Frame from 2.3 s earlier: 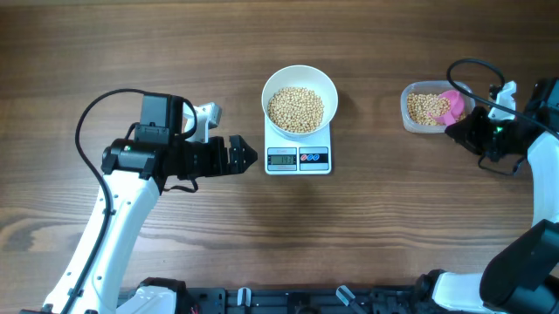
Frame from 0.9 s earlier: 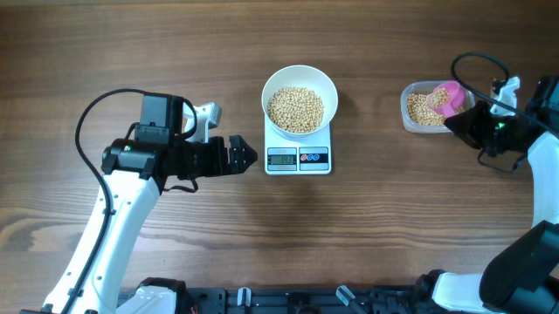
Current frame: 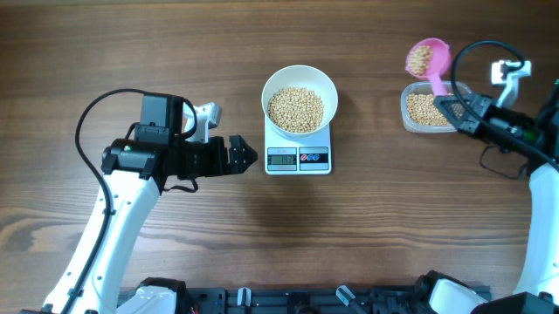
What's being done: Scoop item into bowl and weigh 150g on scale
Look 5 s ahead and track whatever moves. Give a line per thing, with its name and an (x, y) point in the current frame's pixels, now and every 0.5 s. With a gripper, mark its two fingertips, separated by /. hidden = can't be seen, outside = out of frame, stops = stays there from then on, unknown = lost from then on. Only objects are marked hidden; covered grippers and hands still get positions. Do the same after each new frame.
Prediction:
pink measuring scoop: (430, 64) (357, 63) (332, 70) (323, 76) (320, 78) (317, 78) (319, 77) (319, 77) (319, 77) (320, 76) (324, 64)
robot's right gripper: (434, 101)/(434, 101) (372, 100)/(372, 100) (344, 105)/(344, 105) (338, 109)/(338, 109) (335, 110)/(335, 110) (334, 109)/(334, 109) (335, 109)/(335, 109) (335, 109)/(336, 108) (336, 109)/(336, 108) (335, 109)/(335, 109) (333, 99)/(333, 99)

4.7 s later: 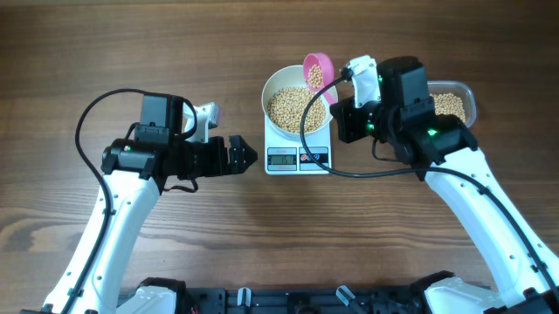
pink measuring scoop: (321, 76) (335, 57) (386, 48) (443, 58) (471, 80) (472, 95) (462, 97) (456, 99) (458, 99) (454, 95) (446, 82)
robot's right gripper: (333, 108)/(333, 108) (345, 91)/(345, 91) (393, 77)/(393, 77) (449, 86)/(449, 87) (462, 116)/(463, 116) (470, 123)/(470, 123) (464, 126)/(464, 126) (459, 128)/(459, 128) (462, 126)/(462, 126) (455, 123)/(455, 123) (445, 115)/(446, 115)

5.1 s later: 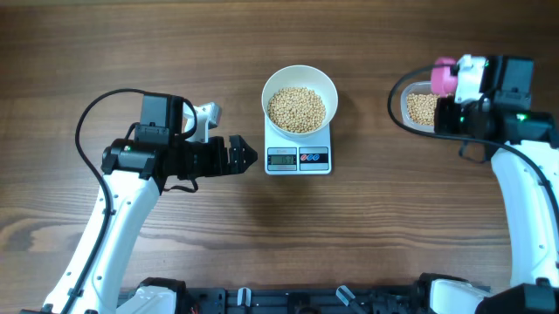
pink measuring scoop: (445, 79) (390, 5) (348, 42) (314, 85) (308, 91) (307, 89) (304, 90) (300, 93) stops
robot's right gripper: (443, 103)/(443, 103) (398, 41)/(398, 41) (336, 72)/(337, 72) (324, 74)/(324, 74) (317, 79)/(317, 79) (312, 78)/(312, 78) (305, 85)/(305, 85) (304, 88)/(304, 87) (297, 91)/(297, 91) (302, 88)/(302, 88) (302, 81)/(302, 80)

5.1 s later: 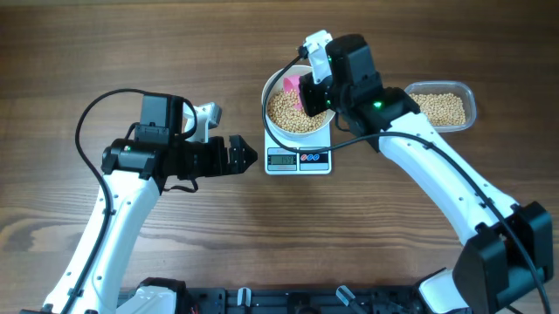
robot's right gripper: (303, 80)/(303, 80) (304, 83)/(304, 83) (303, 81)/(304, 81) (304, 79)/(304, 79) (305, 81)/(305, 81) (304, 79)/(304, 78) (304, 79)/(304, 78) (305, 78)/(305, 78) (305, 78)/(305, 77) (316, 72)/(316, 72) (316, 72)/(316, 72)

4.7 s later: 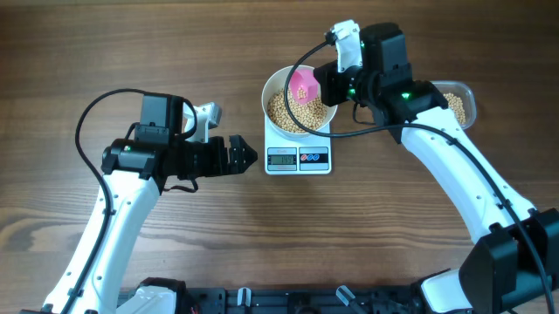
pink measuring scoop: (306, 86) (305, 86) (304, 81) (339, 52) hidden hidden hidden (405, 64) (343, 54) (300, 88) (300, 92)
robot's right gripper: (316, 72)/(317, 72) (316, 72)/(316, 72) (315, 70)/(316, 70) (361, 40)/(361, 40) (452, 70)/(452, 70) (477, 81)/(478, 81) (469, 74)/(469, 74) (430, 28)/(430, 27) (347, 55)/(348, 55) (305, 83)/(305, 83) (304, 87)/(305, 87)

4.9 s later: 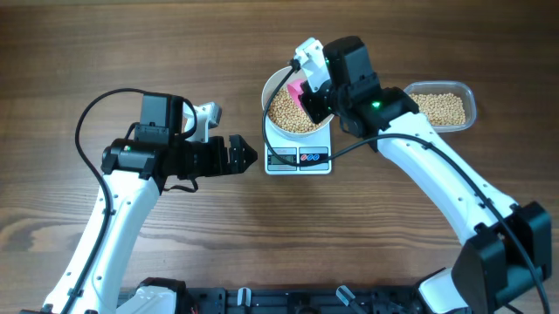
robot's right gripper: (304, 87)/(305, 86) (308, 82)/(308, 82) (307, 82)/(307, 82) (307, 83)/(307, 83) (305, 84)/(305, 84) (301, 89)/(301, 89) (301, 89)/(301, 89) (314, 74)/(314, 74) (316, 72)/(316, 72) (318, 75)/(318, 75) (318, 79)/(319, 79)

